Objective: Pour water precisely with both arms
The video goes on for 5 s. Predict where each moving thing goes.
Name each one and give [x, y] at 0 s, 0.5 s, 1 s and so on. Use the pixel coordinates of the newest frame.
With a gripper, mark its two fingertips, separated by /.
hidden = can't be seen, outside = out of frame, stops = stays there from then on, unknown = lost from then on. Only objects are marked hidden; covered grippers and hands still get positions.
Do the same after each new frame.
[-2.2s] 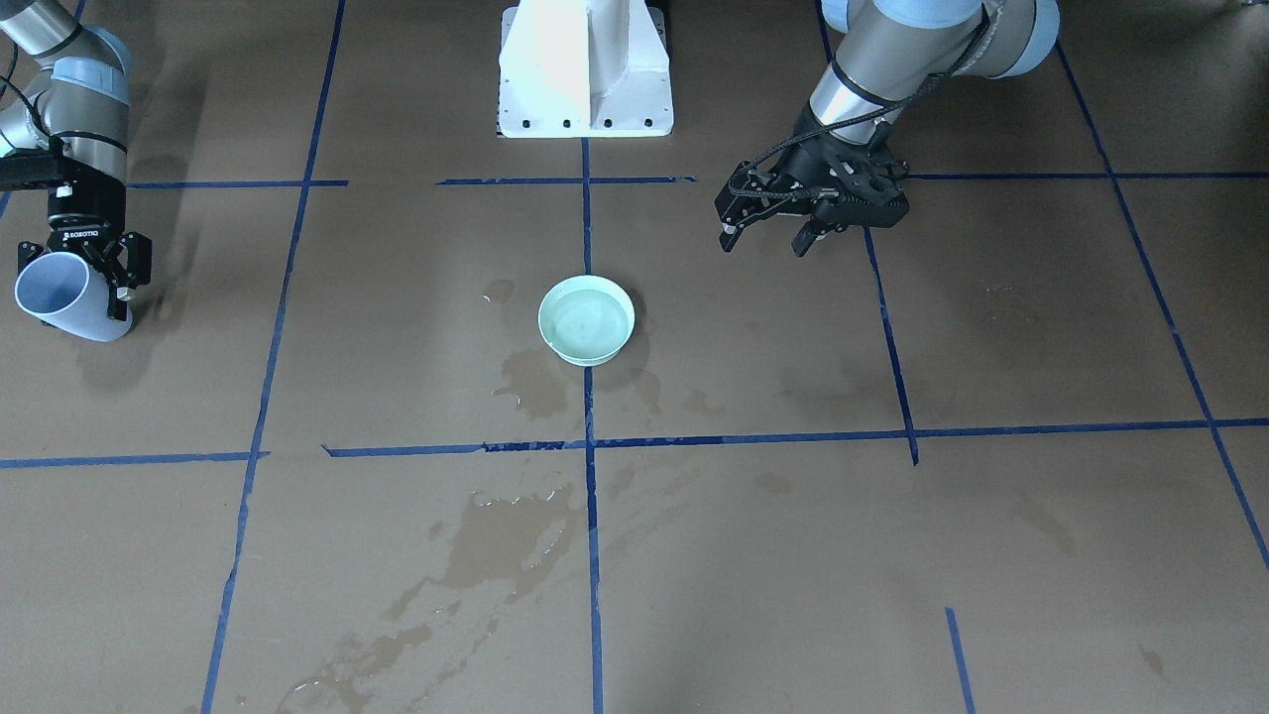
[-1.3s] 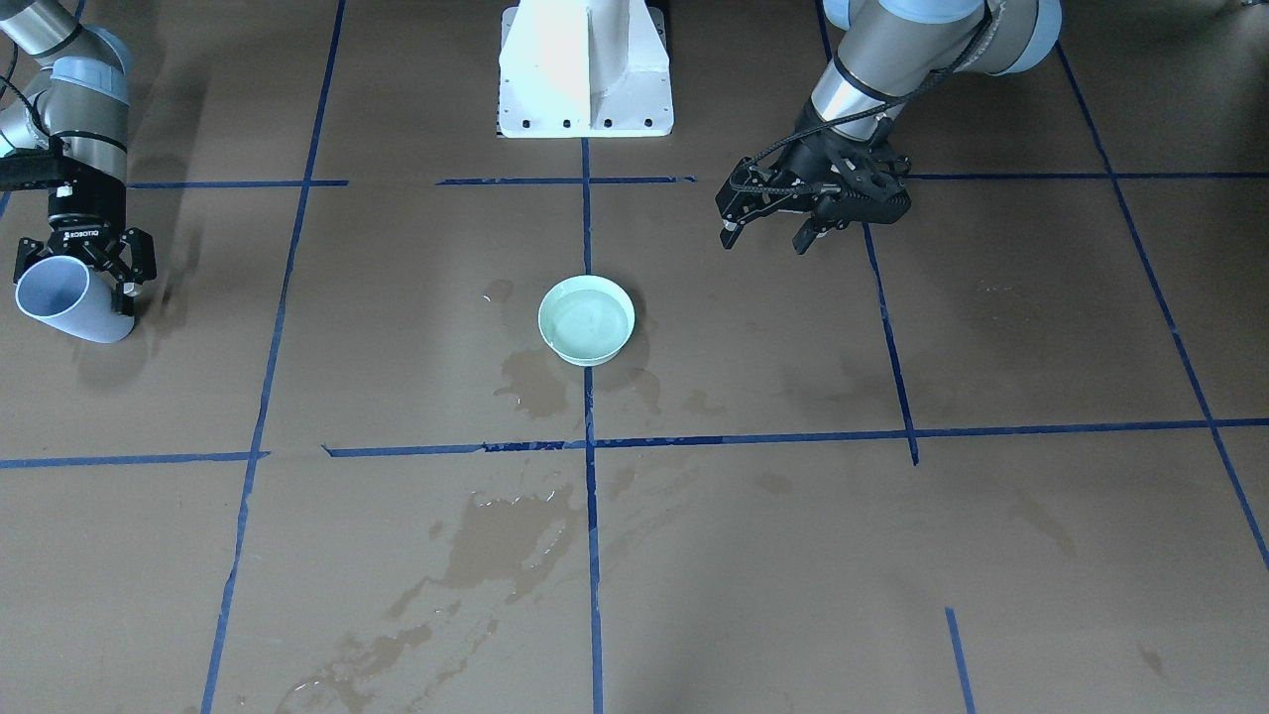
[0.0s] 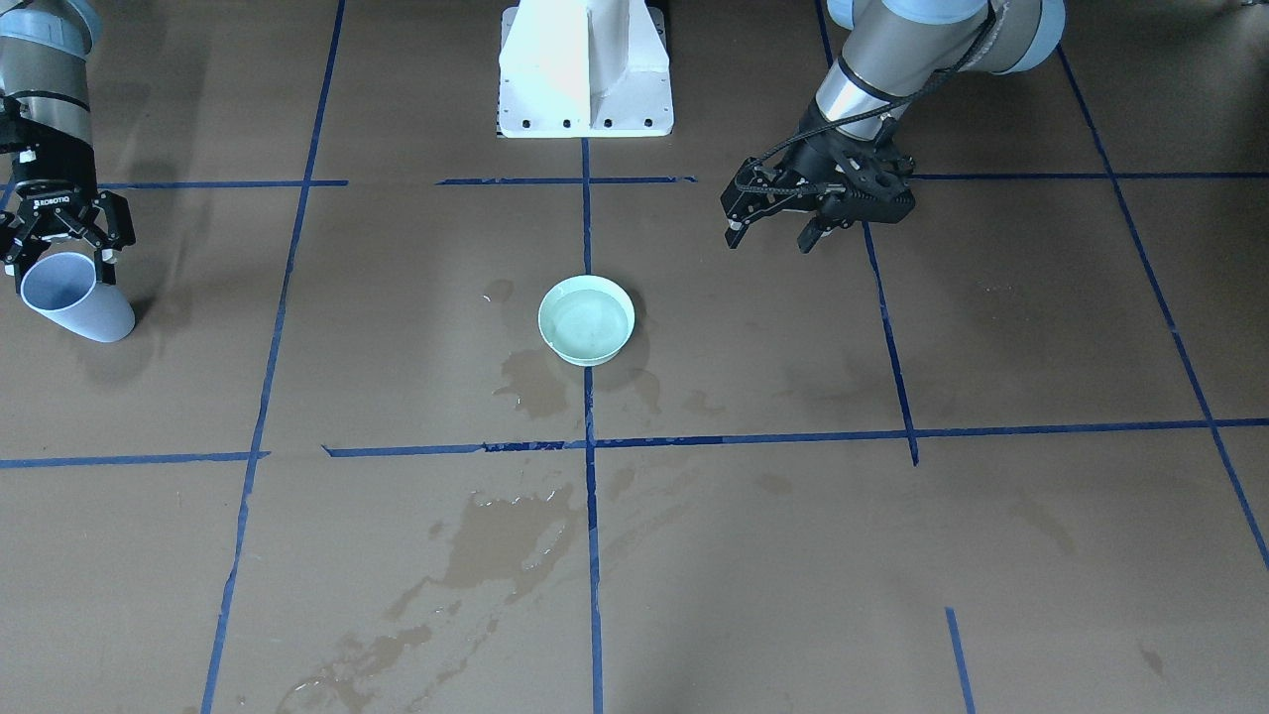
robot's left gripper: [797, 250]/[730, 246] [797, 251]/[731, 247] [797, 251]/[730, 247] [801, 250]/[735, 245] [852, 243]/[786, 241] [923, 233]/[851, 229] [830, 222]/[757, 219] [719, 247]/[652, 250] [694, 273]/[630, 278] [673, 282]/[612, 288] [653, 297]/[604, 304]
robot's right gripper: [106, 291]/[34, 302] [86, 279]/[12, 291] [60, 280]/outside [3, 296]/outside outside outside outside outside outside outside outside

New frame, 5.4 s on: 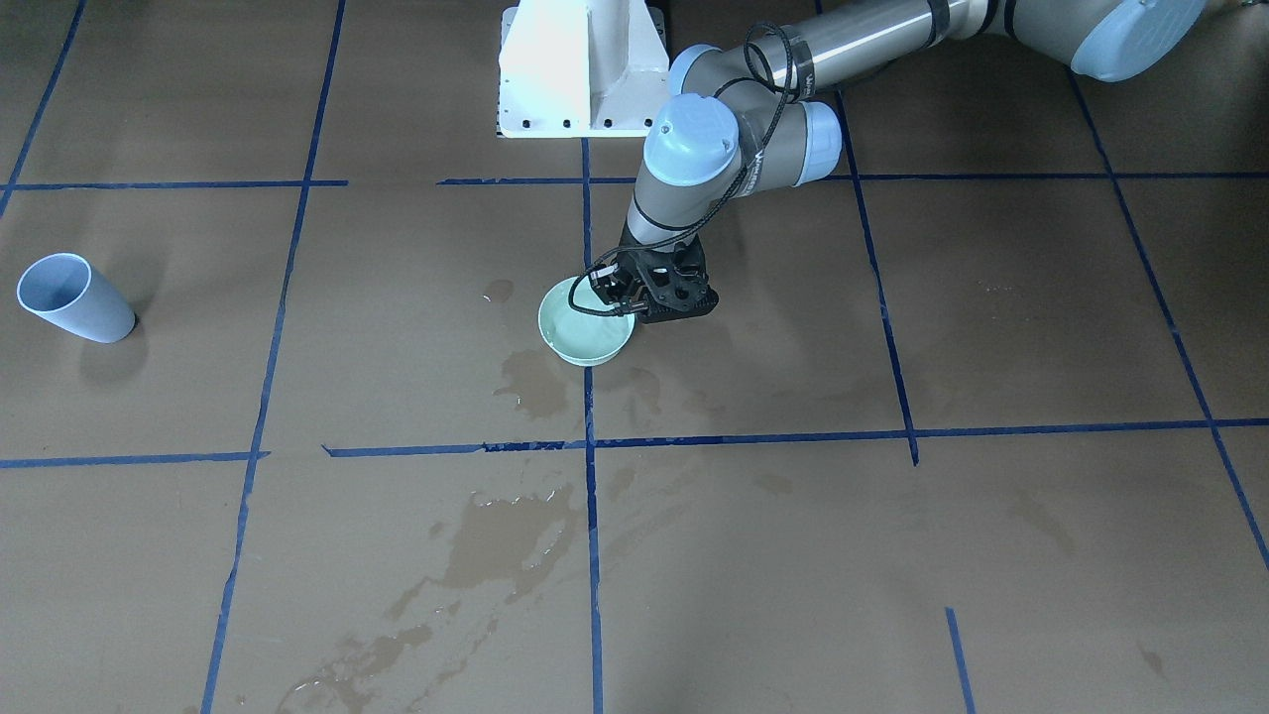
mint green bowl: [587, 319] [608, 316] [628, 313] [715, 308] [834, 306] [944, 301] [1026, 298] [1036, 298] stops
robot's left gripper: [640, 308]/[618, 311] [627, 314]/[625, 314] [670, 313]/[669, 313] [771, 315]/[769, 315] [914, 314]/[912, 314] [1033, 314]/[1031, 314] [1062, 309]/[1060, 309] [1073, 310]/[1071, 309] [1109, 316]/[1085, 311] [1235, 321]/[1172, 312] outside

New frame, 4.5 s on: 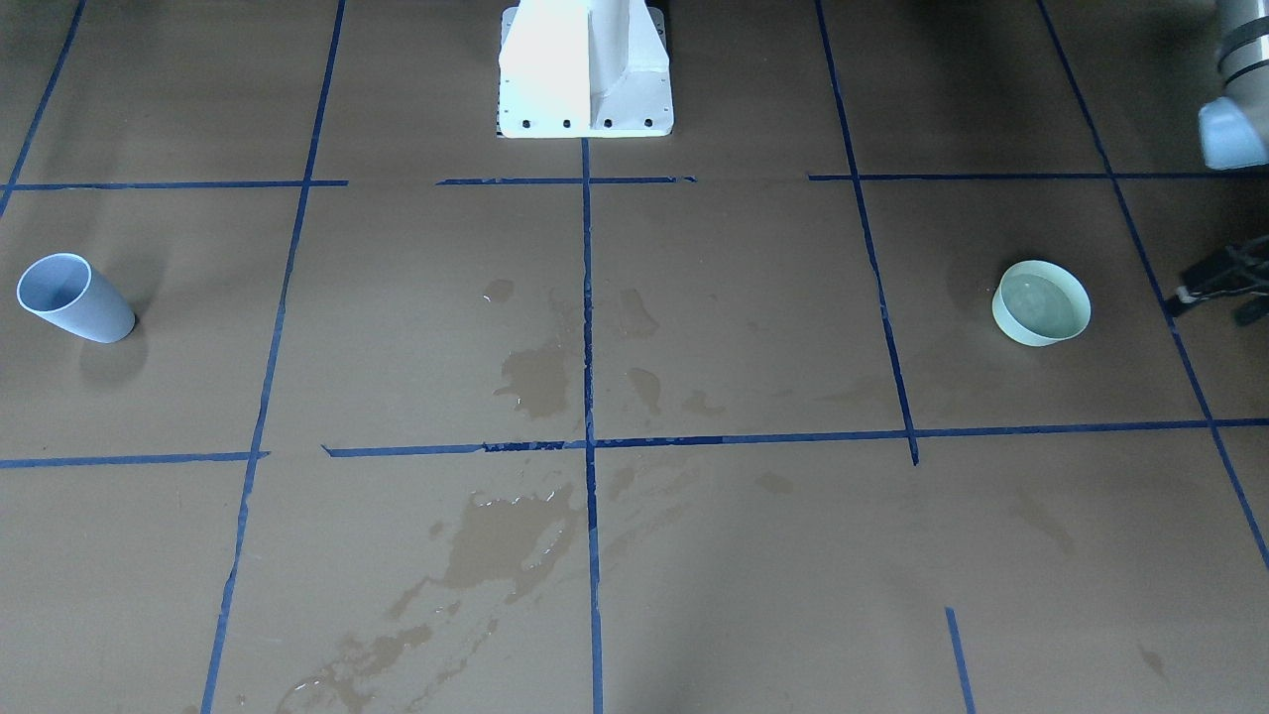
robot's left gripper: [1251, 320]/[1188, 312] outside outside outside outside outside outside outside stops

